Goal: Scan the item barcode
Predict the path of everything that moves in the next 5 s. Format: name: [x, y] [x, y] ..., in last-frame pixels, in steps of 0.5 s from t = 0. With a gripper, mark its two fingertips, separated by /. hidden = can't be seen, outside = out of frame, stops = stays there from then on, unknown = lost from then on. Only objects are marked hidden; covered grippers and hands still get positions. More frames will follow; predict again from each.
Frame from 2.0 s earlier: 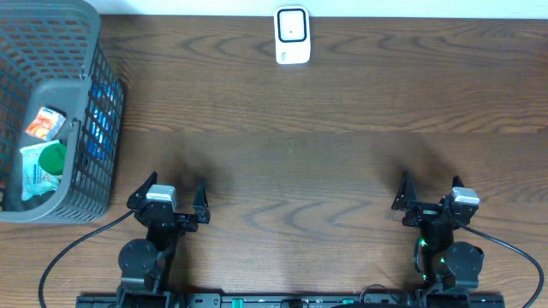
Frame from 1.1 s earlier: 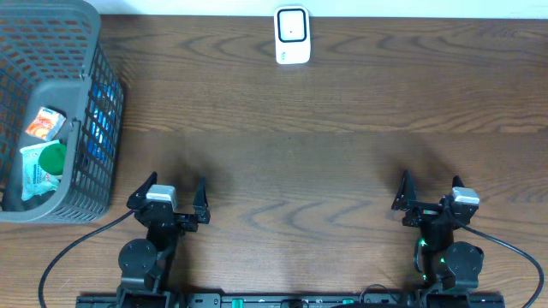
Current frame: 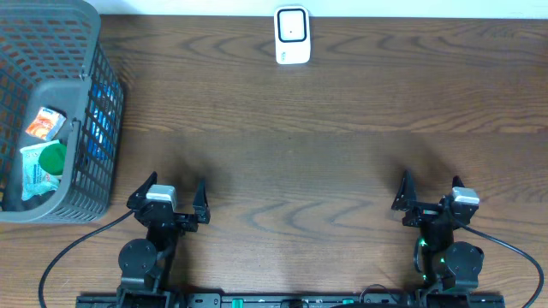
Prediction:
robot's left gripper: [157, 174]/[202, 178] [157, 174]/[202, 178] [157, 174]/[202, 178] [154, 171]/[200, 175] [143, 167]/[192, 168] [129, 127]/[181, 119] outside/[2, 122] outside/[33, 131] [24, 164]/[65, 141] [26, 160]/[69, 146] [47, 168]/[86, 155]

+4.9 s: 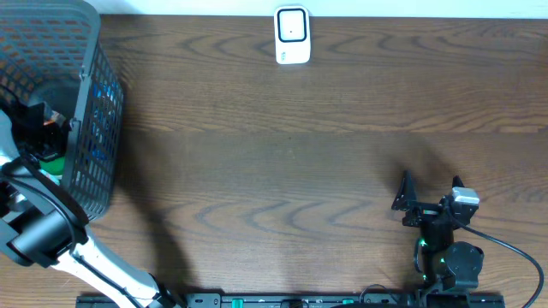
white jar with green lid: [55, 159] hidden hidden hidden hidden hidden [327, 153] stops
robot's left gripper: [44, 166]/[83, 153] [58, 171]/[83, 162] outside/[22, 106] [119, 38]/[156, 36] [249, 109]/[277, 101] [303, 139]/[329, 133] [312, 156]/[341, 151] [259, 58]/[309, 57] outside/[30, 69] [25, 127]/[52, 95] [36, 137]/[61, 108]

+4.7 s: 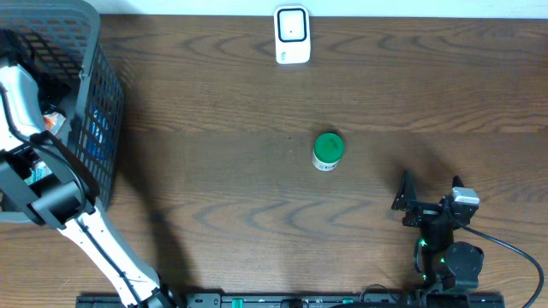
small orange packet: [45, 124] hidden hidden hidden hidden [264, 158] [264, 163] stops
teal wipes packet: [40, 169] [38, 166] [36, 163] [36, 163] stops
robot's left gripper: [28, 130]/[55, 100] [39, 138]/[61, 110] [40, 131]/[52, 119] outside/[10, 52] [219, 99]/[241, 95] [246, 157]/[281, 144] [146, 63]/[193, 41] outside/[23, 109] [20, 173]/[64, 157] [32, 170]/[54, 164] outside

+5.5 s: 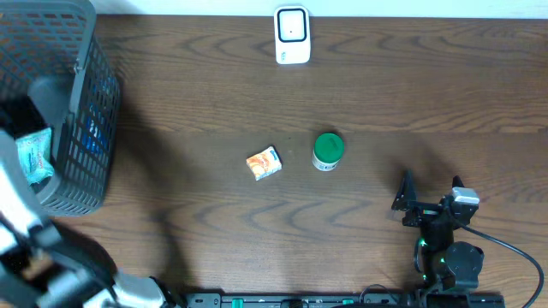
teal wipes packet: [34, 156] [37, 158] hidden hidden [206, 86] [205, 136] stops
robot's left gripper: outside/[28, 122] [21, 166]/[62, 152] [28, 153]/[33, 151] outside/[2, 14] [196, 106]/[201, 107] [195, 132]/[211, 142] [166, 78]/[208, 98] outside/[19, 70] [39, 104]/[81, 93] [75, 122]/[112, 120] [87, 125]/[108, 124]

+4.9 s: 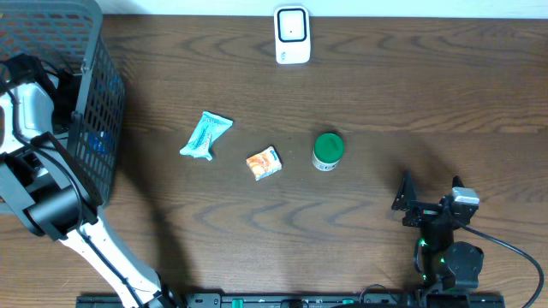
blue Oreo pack: [101, 116] [79, 111] [54, 66] [225, 68] [265, 115] [281, 134] stops
robot's left gripper: [81, 125]/[115, 123] [72, 128]/[75, 128] [8, 62]/[12, 60] [248, 91]/[251, 93] [274, 128]/[275, 130] [268, 103]/[291, 131] outside/[195, 14] outside/[92, 42] [17, 30]/[108, 37] [6, 69]/[101, 72] outside/[47, 168]
robot's right gripper: [408, 171]/[453, 178] [408, 171]/[453, 177] [408, 171]/[453, 178] [408, 171]/[453, 178] [408, 171]/[453, 178] [408, 171]/[453, 178] [411, 166]/[456, 171] [402, 153]/[448, 160] [359, 115]/[400, 130] [332, 130]/[371, 150] [315, 133]/[353, 150]

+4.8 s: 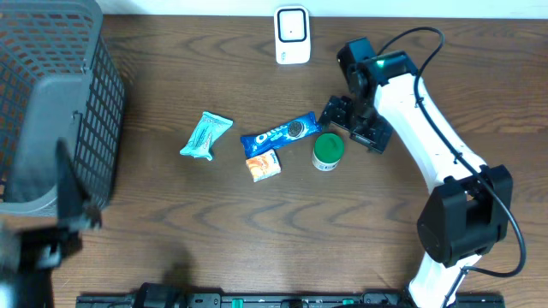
white jar with green lid: [327, 152] [327, 152] [327, 152] [330, 161] [330, 167] [323, 171] [317, 159] hidden hidden hidden hidden
robot's left gripper: outside/[59, 142] outside/[48, 170] outside/[48, 170] outside/[46, 169] outside/[46, 169] outside/[46, 169] outside/[70, 174] outside/[76, 176] outside/[76, 176] outside/[78, 176] outside/[82, 173]
robot's right gripper: [327, 129]/[365, 148] [309, 141]/[347, 156] [309, 155]/[346, 167] [314, 156]/[337, 164] [315, 169]/[341, 175] [303, 179]/[328, 185] [298, 168]/[323, 173] [308, 63]/[336, 61] [306, 4]/[334, 3] [283, 19]/[306, 13] [290, 28]/[313, 19]

